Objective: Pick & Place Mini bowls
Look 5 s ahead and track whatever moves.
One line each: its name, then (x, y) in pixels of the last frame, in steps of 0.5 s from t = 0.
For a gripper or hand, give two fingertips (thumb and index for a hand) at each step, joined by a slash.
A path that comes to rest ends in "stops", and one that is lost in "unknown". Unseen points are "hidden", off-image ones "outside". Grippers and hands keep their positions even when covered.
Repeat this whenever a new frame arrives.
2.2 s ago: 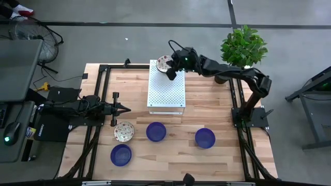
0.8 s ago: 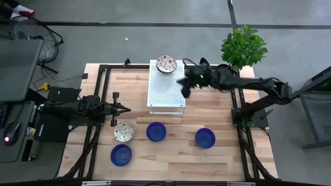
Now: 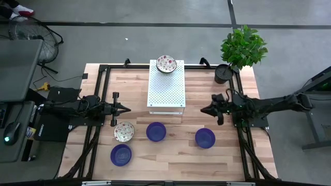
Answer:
robot's right gripper: (200, 111)/(200, 111) (205, 111)/(205, 111) (210, 112)/(210, 112) (208, 110)/(208, 110) stops

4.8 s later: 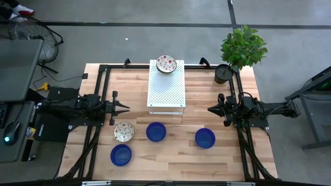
blue mini bowl: (121, 155) (121, 155) (121, 155) (121, 155) (121, 155) (121, 155) (121, 155) (121, 155) (121, 155) (121, 157) (119, 162)
robot's left gripper: (130, 108)/(130, 110) (129, 106)/(128, 113) (122, 110)/(120, 117) (115, 115)/(114, 121) (110, 120)/(113, 126) (112, 128)/(116, 132) (112, 130)/(117, 134) (113, 130)/(118, 134) (114, 129)/(119, 133) (114, 130)/(119, 134) (117, 132)/(118, 132)

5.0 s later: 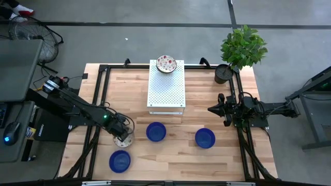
white floral mini bowl: (124, 137) (125, 136) (128, 127) (134, 111) (147, 89) (157, 72) (161, 62) (166, 57) (167, 61) stops
human hand: outside outside outside outside outside outside (151, 176)/(153, 169) (154, 174)/(157, 167) (161, 177)/(166, 168) (165, 181)/(169, 173) (166, 180)/(170, 172)
robot's left gripper: (117, 132)/(118, 133) (119, 129)/(119, 129) (122, 122)/(122, 122) (129, 102)/(129, 102) (144, 81)/(144, 81) (155, 64)/(155, 64) (158, 57)/(158, 57) (161, 52)/(161, 52) (161, 59)/(161, 59) (159, 60)/(159, 60) (159, 61)/(159, 62)

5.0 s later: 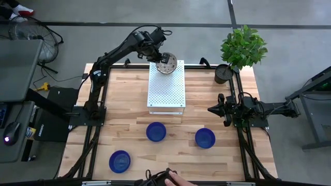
human hand: (166, 180)/(170, 172) (166, 180)/(170, 171) (165, 180)/(169, 171) (164, 180)/(168, 171) (163, 180)/(167, 171) (160, 180)/(165, 171) (158, 180)/(163, 171) (156, 180)/(161, 171) (154, 182)/(160, 178) outside outside
robot's left gripper: (159, 62)/(159, 62) (160, 61)/(160, 61) (159, 60)/(162, 61) (158, 59)/(161, 61) (159, 59)/(162, 60) (160, 60)/(163, 61) (160, 61)/(163, 62) (156, 60)/(159, 61) (156, 52)/(158, 55) (161, 51)/(162, 55) (162, 56)/(163, 61)

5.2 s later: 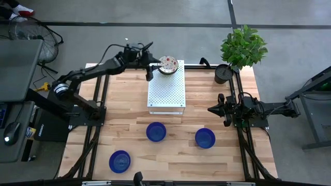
robot's left gripper: (162, 61)/(162, 65) (161, 62)/(162, 66) (162, 62)/(163, 66) (150, 65)/(151, 69) (131, 83)/(131, 87) (120, 101)/(121, 105) (121, 120)/(123, 123) (117, 140)/(117, 144) (115, 151)/(115, 156) (116, 150)/(117, 154) (118, 149)/(118, 154)

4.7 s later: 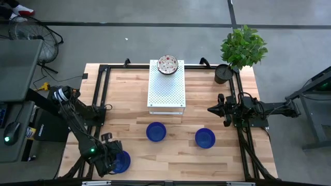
blue mini bowl: (119, 162) (119, 162) (119, 163) (124, 158) (131, 147) (145, 122) (157, 103) (162, 93) (163, 91) (164, 92) (165, 94)
robot's left gripper: (117, 150)/(117, 154) (118, 150)/(118, 154) (118, 153)/(118, 153) (119, 153)/(119, 153) (127, 139)/(127, 139) (139, 109)/(139, 109) (153, 91)/(153, 91) (159, 85)/(159, 85) (158, 83)/(158, 83) (158, 85)/(158, 85) (160, 85)/(161, 86)

